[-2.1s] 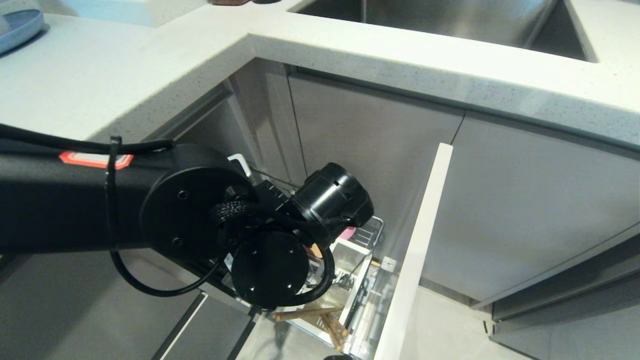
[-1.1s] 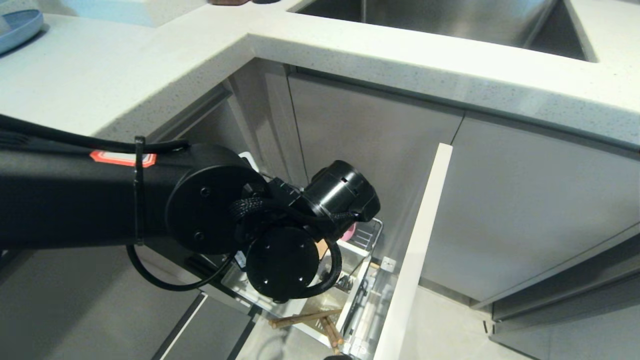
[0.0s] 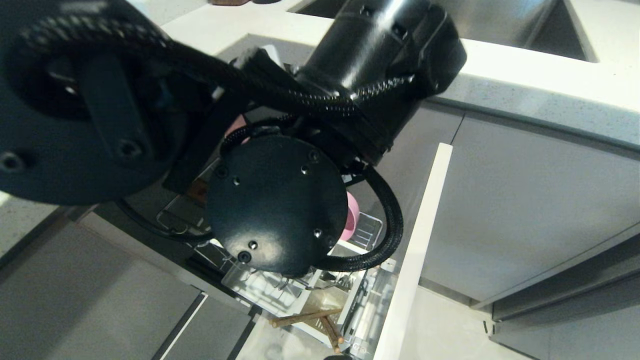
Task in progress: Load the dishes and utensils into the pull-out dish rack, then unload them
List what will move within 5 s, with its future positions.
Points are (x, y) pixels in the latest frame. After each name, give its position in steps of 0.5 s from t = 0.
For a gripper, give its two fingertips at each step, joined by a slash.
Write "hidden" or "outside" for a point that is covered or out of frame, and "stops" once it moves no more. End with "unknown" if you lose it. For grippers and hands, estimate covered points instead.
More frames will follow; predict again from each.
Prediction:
pink plate: (246, 161) hidden hidden hidden (232, 12) (185, 6) (133, 4) hidden hidden hidden hidden
black robot gripper: (246, 156)/(255, 160) (239, 92)/(249, 96) outside outside outside outside outside outside outside outside outside

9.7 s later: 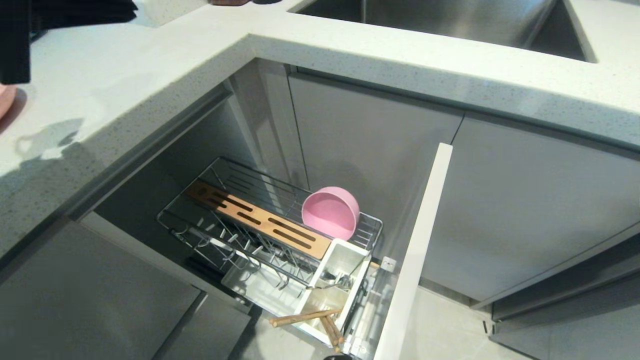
pink bowl: (330, 213) (330, 213) (330, 213) (330, 213) (330, 213) (330, 213) (329, 213) (326, 211) (323, 210) (317, 202) (295, 169)
black robot gripper: (137, 8)/(135, 17) (244, 74)/(240, 83) (287, 150)/(284, 157) (313, 206)/(318, 212) (314, 205)/(333, 222) (311, 197)/(339, 221) (309, 191)/(337, 213) (313, 195)/(332, 211) (317, 199)/(327, 209) (314, 192)/(320, 199) (291, 155)/(297, 162)

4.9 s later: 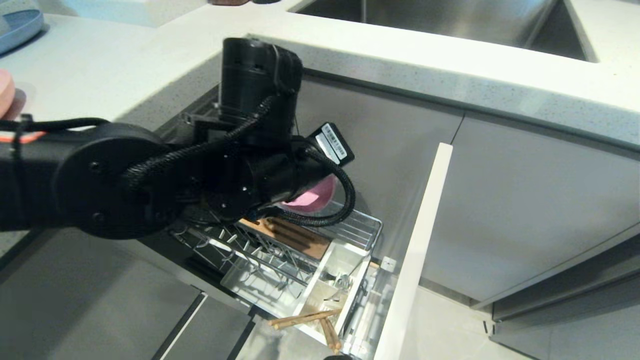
pink bowl: (304, 181) (236, 87) hidden hidden hidden hidden hidden hidden hidden hidden hidden
black robot gripper: (300, 168)/(306, 175) (231, 69)/(238, 76) outside outside outside outside outside outside outside outside outside

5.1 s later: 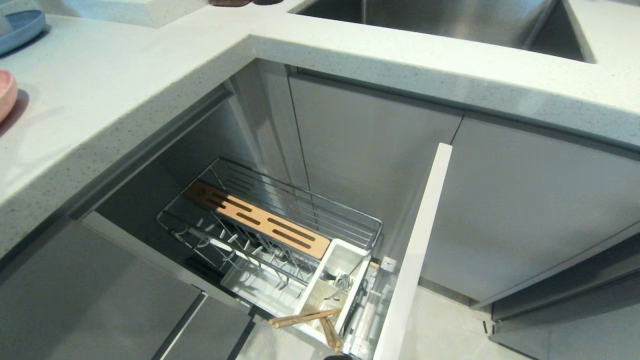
black robot gripper: outside outside outside (228, 116)/(227, 124) (278, 206)/(278, 214) (289, 267)/(287, 275) (280, 308)/(272, 311) (280, 314)/(267, 314) (297, 316)/(254, 310) (314, 324)/(244, 311) (317, 334)/(250, 321)

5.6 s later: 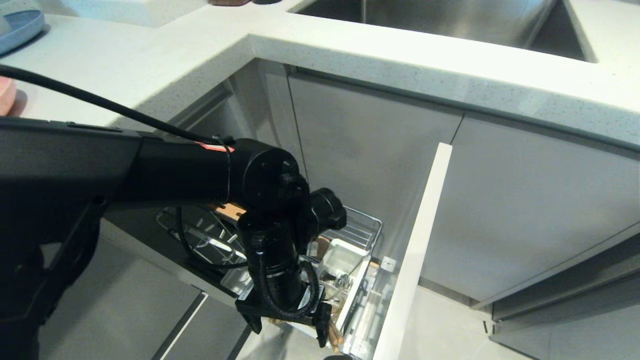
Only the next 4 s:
pair of wooden chopsticks: (304, 319) (304, 319) (304, 320) (303, 321) (298, 321) (272, 324) (251, 323) (231, 298) (173, 234)
black robot gripper: (322, 346)/(257, 333) (317, 349)/(261, 336) (306, 349)/(273, 342) (299, 351)/(285, 349) (295, 354)/(280, 352) (266, 359)/(253, 359) (238, 359)/(225, 359) (227, 348)/(216, 359) (195, 276)/(189, 290)

